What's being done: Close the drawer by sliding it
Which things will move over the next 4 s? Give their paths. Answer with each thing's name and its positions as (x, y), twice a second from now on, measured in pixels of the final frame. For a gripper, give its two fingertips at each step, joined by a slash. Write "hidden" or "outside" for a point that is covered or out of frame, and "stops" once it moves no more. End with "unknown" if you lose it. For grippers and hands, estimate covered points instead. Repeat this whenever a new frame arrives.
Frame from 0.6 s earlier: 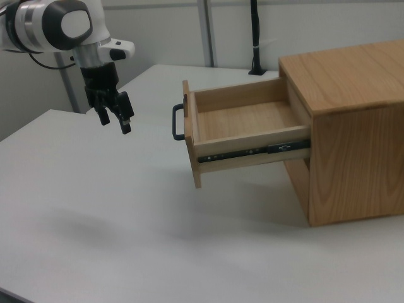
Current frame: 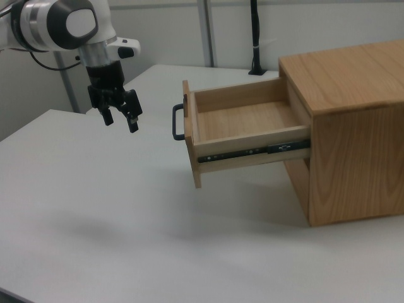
wooden drawer with black handle: (244, 128) (244, 128) (244, 128) (247, 128) (265, 125) (311, 119) (332, 115) (344, 114) (344, 114)
gripper: (134, 131)/(111, 125) (134, 131)/(111, 125) (125, 134)/(116, 130) (139, 132)/(139, 130) (184, 122)/(183, 120) (240, 113)/(240, 110) (267, 108)/(266, 105) (275, 107)/(273, 104) (272, 106)/(266, 95)

